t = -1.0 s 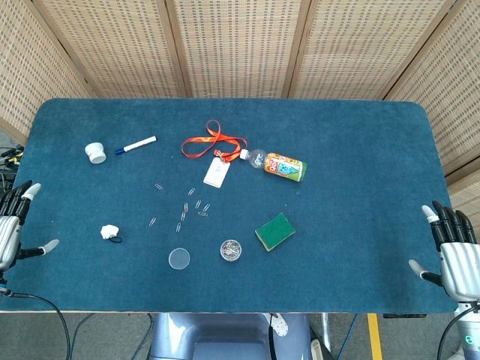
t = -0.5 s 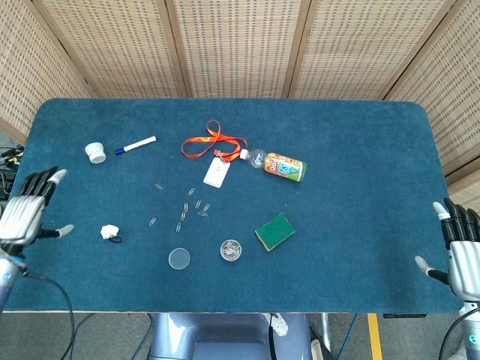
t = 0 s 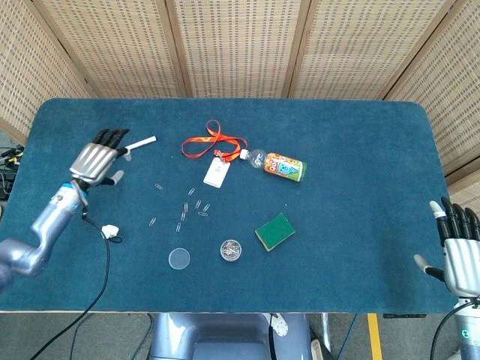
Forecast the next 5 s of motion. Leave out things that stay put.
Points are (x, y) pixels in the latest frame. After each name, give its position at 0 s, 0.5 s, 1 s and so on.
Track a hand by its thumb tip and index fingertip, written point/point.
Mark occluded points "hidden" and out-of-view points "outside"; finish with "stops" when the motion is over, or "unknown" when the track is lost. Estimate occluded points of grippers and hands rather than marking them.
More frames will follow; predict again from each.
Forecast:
silver paper clip: (158, 186) (158, 186) (158, 186) (158, 186) (158, 186) (159, 186) (159, 187) (158, 188) (164, 188) (183, 199) (213, 238)
left robot hand: (122, 173)/(129, 159) (155, 181)/(161, 173) (159, 186)/(162, 179) (154, 191)/(157, 182) (156, 192)/(159, 182) (157, 191)/(161, 183) (157, 190)/(159, 185) (156, 189)/(157, 186) (162, 189)/(162, 187) (181, 200)/(182, 197) (210, 237)/(212, 235)
right robot hand: (415, 256)/(431, 202) (413, 256)/(428, 202) (413, 256)/(427, 202) (411, 256)/(425, 202) (410, 256)/(424, 202) (410, 257)/(423, 203) (409, 257)/(422, 203) (409, 258)/(422, 203) (408, 258)/(421, 204) (408, 259)/(422, 205) (411, 259)/(425, 204)

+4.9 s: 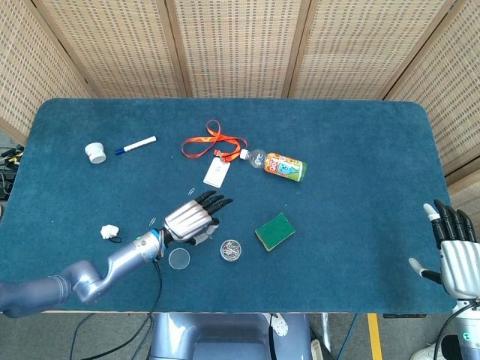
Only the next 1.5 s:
silver paper clip: (209, 236) (226, 245) (227, 250) (229, 250)
left robot hand: (207, 236)/(209, 233) (223, 244)/(225, 241) (224, 249)/(227, 247) (215, 245)/(247, 206)

